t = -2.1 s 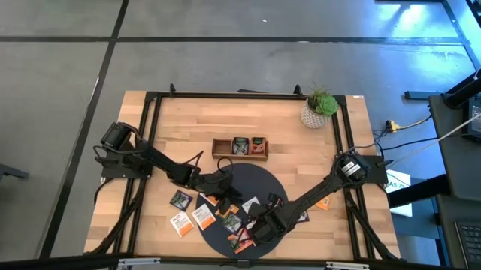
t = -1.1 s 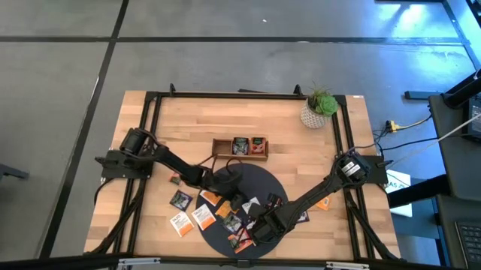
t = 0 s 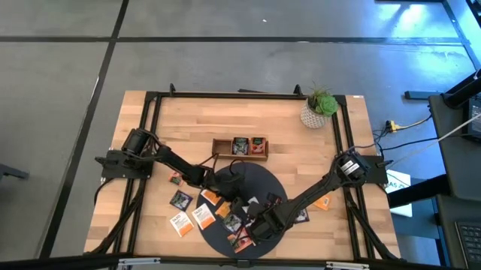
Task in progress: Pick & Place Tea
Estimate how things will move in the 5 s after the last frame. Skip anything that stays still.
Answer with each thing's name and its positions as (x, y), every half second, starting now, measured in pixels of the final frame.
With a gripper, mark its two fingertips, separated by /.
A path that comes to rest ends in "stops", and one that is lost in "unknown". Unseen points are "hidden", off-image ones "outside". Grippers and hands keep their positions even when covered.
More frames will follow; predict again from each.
white and orange tea packet: (253, 207) (253, 207) (251, 205) (251, 205) (251, 205) (248, 200) (234, 173) (221, 144) (220, 140) stops
robot's left gripper: (248, 203)/(249, 206) (247, 202)/(248, 206) (247, 197)/(248, 202) (245, 199)/(246, 202) (247, 204)/(247, 204) (249, 200)/(249, 200) (230, 161)/(230, 161) (219, 140)/(219, 140) (218, 133)/(218, 133) (219, 132)/(219, 132) (219, 129)/(220, 132)

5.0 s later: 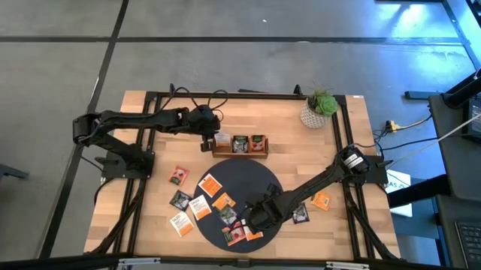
robot's left gripper: (219, 128)/(219, 132) (237, 173)/(236, 178) (264, 198)/(264, 202) (270, 198)/(271, 201) (269, 196)/(271, 199) (267, 197)/(268, 201) (265, 197)/(267, 201) stops
robot's right gripper: (256, 207)/(258, 203) (269, 212)/(271, 208) (283, 231)/(285, 228) (288, 224)/(292, 220) (287, 223)/(291, 219) (287, 223)/(291, 219) (286, 223)/(290, 220) (282, 224)/(287, 223) (272, 217)/(279, 217) stops

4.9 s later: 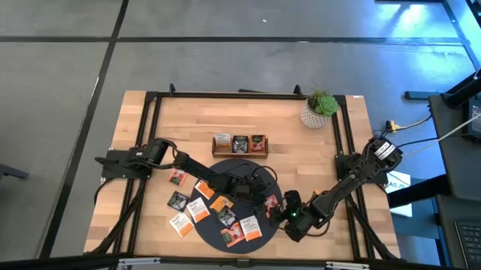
robot's left gripper: (262, 199)/(263, 202) (262, 199)/(263, 202) (262, 200)/(263, 203) (261, 200)/(263, 203) (261, 200)/(263, 204) (262, 200)/(264, 203) (270, 196)/(271, 199) (250, 182)/(251, 187) (221, 187)/(222, 191) (218, 172)/(218, 175) (220, 162)/(220, 166)
robot's right gripper: (271, 214)/(281, 213) (267, 214)/(275, 214) (274, 211)/(280, 210) (272, 206)/(278, 205) (274, 206)/(278, 206) (277, 205)/(278, 204) (281, 207)/(281, 207) (284, 192)/(284, 192) (269, 152)/(269, 151) (262, 134)/(262, 133) (262, 133)/(262, 133)

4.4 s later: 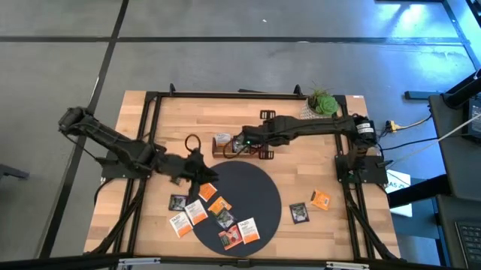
robot's left gripper: (218, 176)/(219, 180) (220, 164)/(220, 168) (221, 160)/(221, 163) (221, 159)/(221, 163) (236, 172)/(235, 176) (270, 198)/(270, 203) (293, 221)/(293, 225) (292, 225)/(293, 229) (299, 223)/(300, 227) stops
robot's right gripper: (262, 134)/(262, 134) (263, 133)/(262, 133) (262, 138)/(262, 138) (264, 137)/(263, 132) (265, 162)/(267, 157) (288, 211)/(291, 206) (305, 223)/(308, 219) (308, 219)/(312, 215) (303, 212)/(306, 207) (303, 212)/(307, 208) (308, 211)/(316, 202)

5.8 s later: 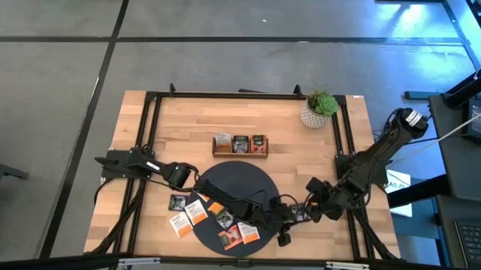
dark purple tea packet: (299, 213) (301, 214) (301, 214) (301, 215) (300, 216) (299, 216) (286, 193) (262, 164) (241, 145) stops
robot's left gripper: (296, 219)/(297, 224) (294, 215)/(295, 220) (292, 215)/(293, 219) (292, 215)/(293, 219) (292, 215)/(293, 219) (289, 214)/(290, 219) (264, 169)/(267, 175) (233, 172)/(235, 179) (223, 171)/(224, 178) stops
robot's right gripper: (302, 211)/(308, 202) (300, 213)/(306, 204) (302, 206)/(310, 201) (303, 212)/(312, 206) (301, 215)/(307, 211) (305, 212)/(305, 211) (292, 195)/(292, 194) (263, 154)/(264, 154) (245, 146)/(245, 146) stops

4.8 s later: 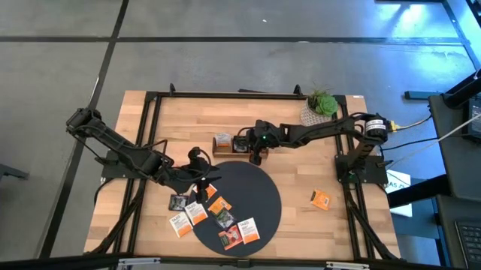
dark purple tea packet: (225, 219) (225, 219) (225, 219) (225, 219) (225, 219) (225, 219) (226, 216) (226, 214) (225, 214) (225, 214) (244, 179)
robot's left gripper: (220, 170)/(222, 177) (220, 170)/(222, 177) (220, 169)/(222, 177) (231, 193)/(231, 200) (224, 214)/(226, 220) (219, 217)/(222, 223) (220, 214)/(223, 220) (222, 212)/(225, 218) (222, 212)/(225, 218) (216, 200)/(219, 206) (218, 188)/(222, 194)
robot's right gripper: (244, 145)/(244, 144) (245, 147)/(245, 144) (243, 138)/(246, 131) (242, 182)/(242, 175) (241, 223)/(240, 215) (236, 221)/(238, 215) (235, 217)/(237, 213) (233, 217)/(236, 213) (232, 213)/(233, 212) (232, 214)/(232, 214) (252, 181)/(252, 181)

